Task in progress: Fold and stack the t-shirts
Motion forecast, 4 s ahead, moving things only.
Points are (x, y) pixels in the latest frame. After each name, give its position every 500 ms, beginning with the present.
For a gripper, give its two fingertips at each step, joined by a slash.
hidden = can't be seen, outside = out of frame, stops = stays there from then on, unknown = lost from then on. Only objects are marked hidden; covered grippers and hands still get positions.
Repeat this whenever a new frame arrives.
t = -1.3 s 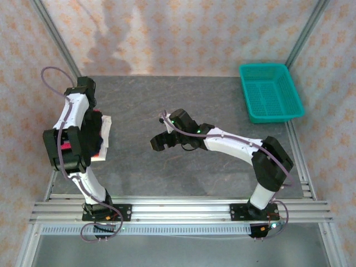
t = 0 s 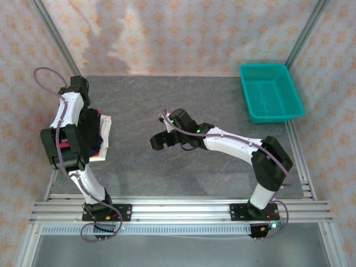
robot's left gripper: (65, 120)/(66, 120) (52, 122)/(73, 122) (61, 117)/(74, 113) (60, 136)/(77, 123) (55, 125)/(73, 111) (65, 139)/(82, 126) (75, 121)/(94, 109) (106, 124)/(127, 124) (111, 127)/(130, 128)
robot's right gripper: (152, 143)/(166, 136) (151, 141)/(165, 135) (151, 142)/(165, 135) (153, 143)/(167, 136) (153, 143)/(167, 136) (157, 139)/(171, 133) (193, 114)/(212, 113) (245, 124)/(265, 130) (247, 126)/(265, 133)

